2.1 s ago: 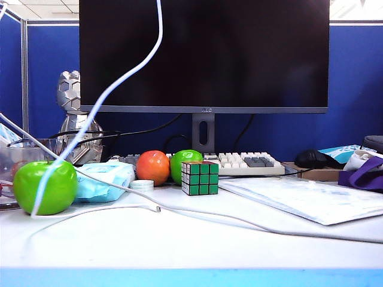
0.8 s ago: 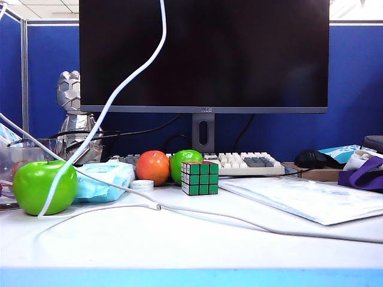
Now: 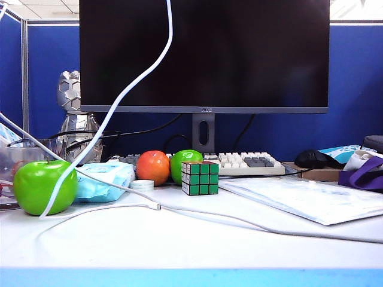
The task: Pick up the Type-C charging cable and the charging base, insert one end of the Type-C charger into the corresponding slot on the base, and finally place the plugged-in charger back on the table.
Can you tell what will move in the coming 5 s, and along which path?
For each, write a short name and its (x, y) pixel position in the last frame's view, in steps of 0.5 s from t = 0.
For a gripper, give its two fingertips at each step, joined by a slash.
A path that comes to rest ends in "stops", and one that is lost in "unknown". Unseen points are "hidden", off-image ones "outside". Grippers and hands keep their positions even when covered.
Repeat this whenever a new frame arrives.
white charger block: hidden hidden hidden hidden (174, 2) (183, 86) (198, 161) (204, 182) (200, 193) (195, 203) (193, 207)
white Type-C cable: (106, 120) (109, 120) (116, 120) (113, 120) (142, 129) (175, 152) (196, 169) stops
robot's left gripper: outside outside outside outside outside (192, 115)/(205, 110) (203, 190)/(216, 188) (212, 199)/(225, 198) (184, 216)/(220, 222) (185, 166)/(219, 165) (204, 171)/(244, 155)

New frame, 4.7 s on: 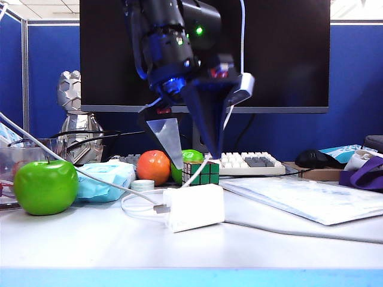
white charger block: (193, 207) (193, 207) (187, 204) (184, 203) (184, 203) (184, 203) (184, 200) (188, 174) (190, 66) (162, 2) (129, 2)
white Type-C cable: (198, 170) (198, 170) (190, 164) (183, 160) (186, 161) (181, 164) (184, 162) (185, 151) (158, 132) (181, 128) (264, 149)
robot's left gripper: (184, 170)/(219, 161) (215, 182)/(256, 166) (188, 197)/(224, 199) (179, 189)/(210, 200) (188, 190)/(220, 203) (174, 200)/(203, 215) (182, 211)/(210, 222) (186, 214)/(201, 220) (195, 64)/(212, 51) (153, 16)/outside outside

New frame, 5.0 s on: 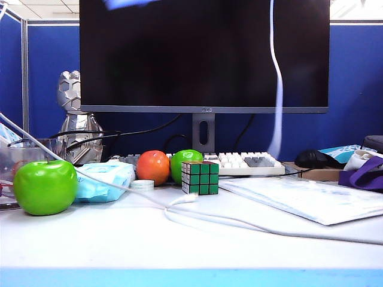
white Type-C cable: (266, 149) (171, 137) (238, 139) (207, 135) (229, 136) (222, 137) (212, 139) (202, 139) (208, 139) stops

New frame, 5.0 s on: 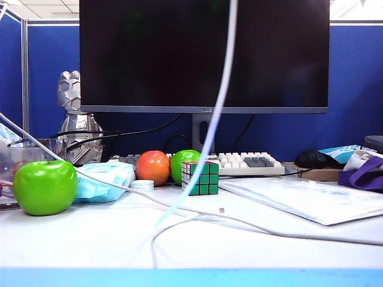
white charger block: hidden hidden hidden hidden hidden hidden hidden hidden (221, 144) (223, 175) (229, 199)
white Type-C cable: (209, 139) (219, 141) (228, 144) (245, 153) (256, 157) (252, 157) (251, 159) (302, 194) (296, 205) (291, 213) (288, 225)
robot's left gripper: outside outside outside outside outside outside outside outside (220, 60)/(235, 51) (218, 202)/(234, 204) (213, 191)/(243, 194)

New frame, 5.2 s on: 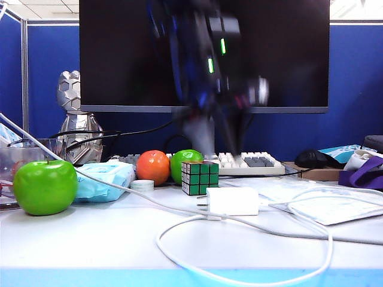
robot's left gripper: (215, 163)/(240, 163) outside outside outside outside outside outside (3, 93)/(4, 92) outside outside outside

